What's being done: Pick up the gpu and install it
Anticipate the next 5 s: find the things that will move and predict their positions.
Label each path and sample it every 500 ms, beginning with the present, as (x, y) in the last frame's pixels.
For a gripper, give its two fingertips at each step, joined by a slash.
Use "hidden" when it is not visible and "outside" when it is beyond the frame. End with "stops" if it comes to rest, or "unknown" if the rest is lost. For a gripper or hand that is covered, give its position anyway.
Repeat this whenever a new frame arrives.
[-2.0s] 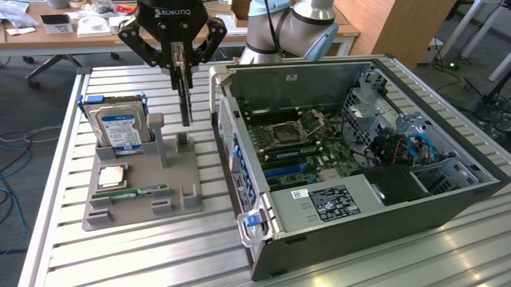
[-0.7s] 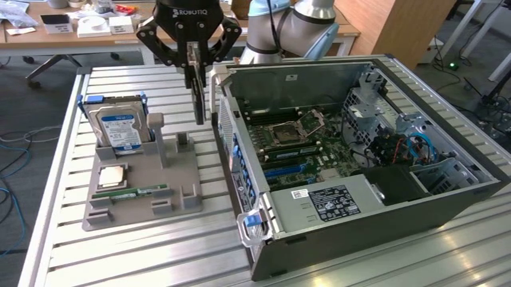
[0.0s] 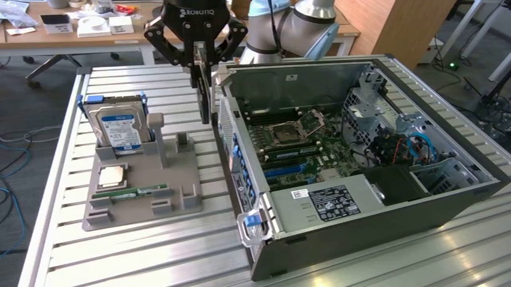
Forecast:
graphics card: (204, 86) (210, 86) (216, 85) (222, 84) (228, 84) (236, 83) (245, 82) (251, 82) (256, 81) (262, 81) (268, 81)
gripper: (207, 85)/(197, 86) (212, 85)/(202, 85) (218, 84)/(208, 85) (224, 83)/(214, 84) (231, 83)/(221, 84) (239, 82)/(229, 83) (246, 82)/(236, 82) (251, 81)/(242, 82) (257, 81)/(247, 81) (262, 80)/(253, 81) (268, 80)/(258, 80)

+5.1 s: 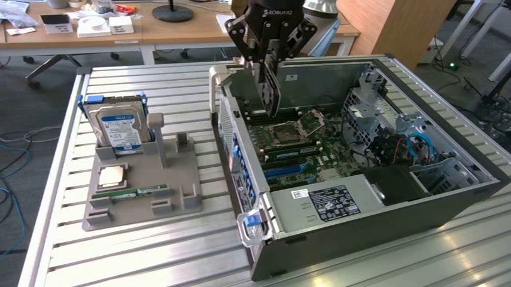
graphics card: (269, 81) (274, 80) (279, 79) (285, 79) (289, 78) (289, 78) (290, 78) (292, 78) (295, 78) (299, 77) (302, 77)
gripper: (269, 80)/(259, 80) (273, 79)/(264, 80) (279, 79)/(270, 79) (284, 78)/(276, 79) (289, 78)/(280, 79) (289, 78)/(280, 79) (290, 78)/(281, 78) (292, 78)/(283, 78) (295, 77)/(287, 78) (299, 77)/(290, 78) (302, 77)/(294, 78)

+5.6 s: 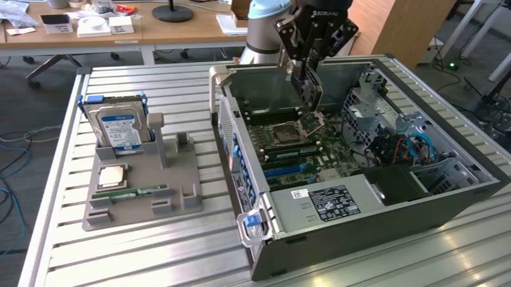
graphics card: (306, 77) (310, 76) (315, 76) (319, 75) (323, 75) (327, 74) (329, 74) (332, 73) stops
gripper: (307, 77)/(299, 77) (312, 76)/(304, 77) (317, 76)/(309, 77) (322, 75)/(314, 76) (326, 75)/(318, 76) (330, 75)/(322, 76) (333, 75)/(325, 76) (336, 75)/(328, 75) stops

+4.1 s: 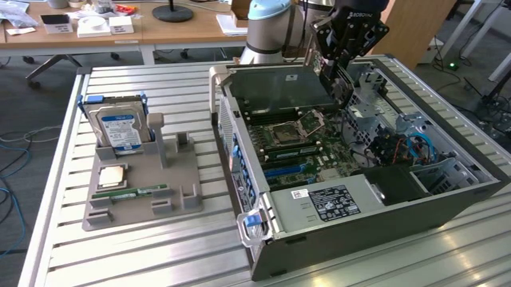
graphics card: (333, 73) (334, 73) (337, 73) (339, 73) (341, 73) (342, 73) (344, 72) (346, 72) stops
gripper: (337, 75)/(329, 75) (338, 75)/(330, 75) (341, 74)/(333, 75) (345, 74)/(337, 75) (345, 74)/(337, 75) (346, 74)/(339, 75) (349, 74)/(341, 75) (351, 74)/(343, 74) stops

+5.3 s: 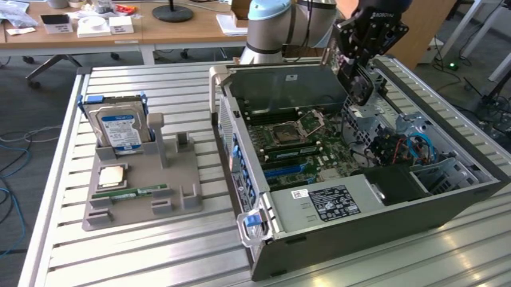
gripper: (356, 73)/(348, 73) (360, 72)/(352, 73) (364, 72)/(357, 73) (366, 72)/(359, 72) (366, 72)/(359, 72) (365, 73)/(358, 73) (365, 73)/(358, 73) (365, 73)/(358, 74) (365, 74)/(358, 75) (364, 76)/(357, 76) (363, 78)/(356, 79)

